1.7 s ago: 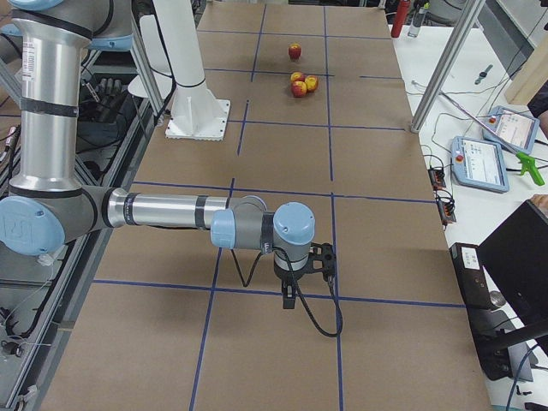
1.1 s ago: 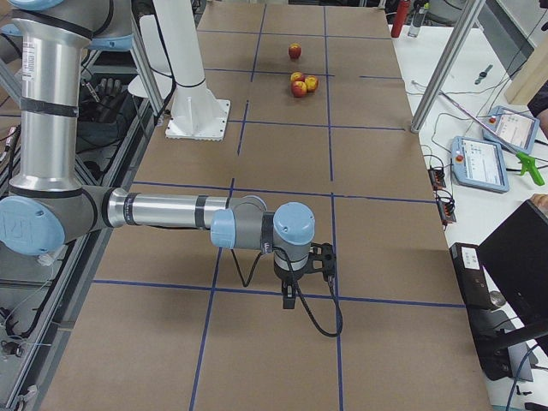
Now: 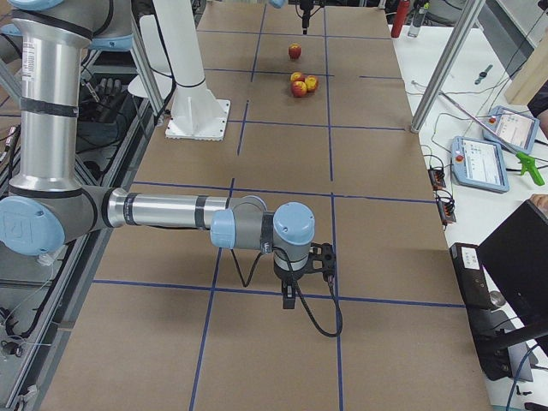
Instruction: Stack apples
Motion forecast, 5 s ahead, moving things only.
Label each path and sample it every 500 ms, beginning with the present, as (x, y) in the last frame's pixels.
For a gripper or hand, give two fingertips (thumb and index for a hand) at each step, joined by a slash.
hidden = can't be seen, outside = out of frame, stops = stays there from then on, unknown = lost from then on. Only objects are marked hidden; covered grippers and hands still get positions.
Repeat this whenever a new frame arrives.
red-yellow apple: (295, 51) (295, 51) (295, 51) (295, 51) (295, 51) (295, 51) (301, 52) (306, 53) (304, 62) (302, 71) (302, 73)
right gripper: (305, 34)/(305, 29) (300, 42)/(301, 36) (296, 50)/(296, 44) (293, 54)/(294, 48) (294, 55)/(295, 50) (296, 56)/(296, 51) (302, 56)/(301, 51) (307, 56)/(307, 51) (307, 65)/(306, 60) (305, 76)/(304, 70) (305, 77)/(304, 71)

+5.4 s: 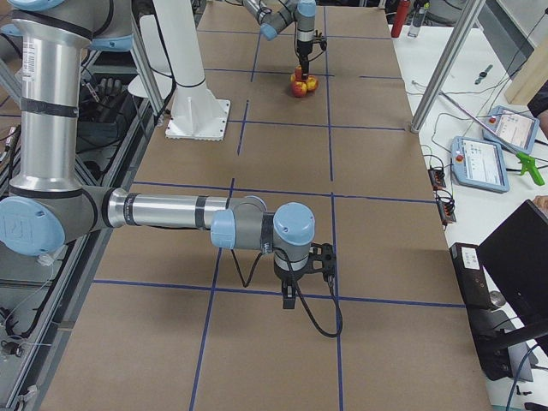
right gripper: (305, 78)/(304, 72) (305, 76)/(305, 70) (308, 62)/(308, 56) (313, 39)/(313, 33) (317, 23)/(317, 17) outside outside outside outside outside outside
human hand: (539, 205)/(533, 201) (539, 206)/(534, 202) (539, 206)/(534, 202) (539, 206)/(534, 202) (539, 206)/(534, 202) (539, 206)/(534, 201) (538, 205)/(532, 201) (537, 204)/(531, 200) (539, 195)/(533, 192) (542, 180)/(537, 178) (542, 170)/(539, 167)

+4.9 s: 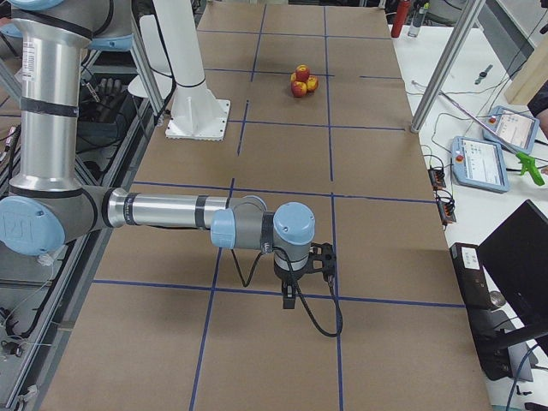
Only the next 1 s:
human hand: (544, 170)/(540, 169) (539, 172)/(537, 164) (534, 175)/(534, 159)

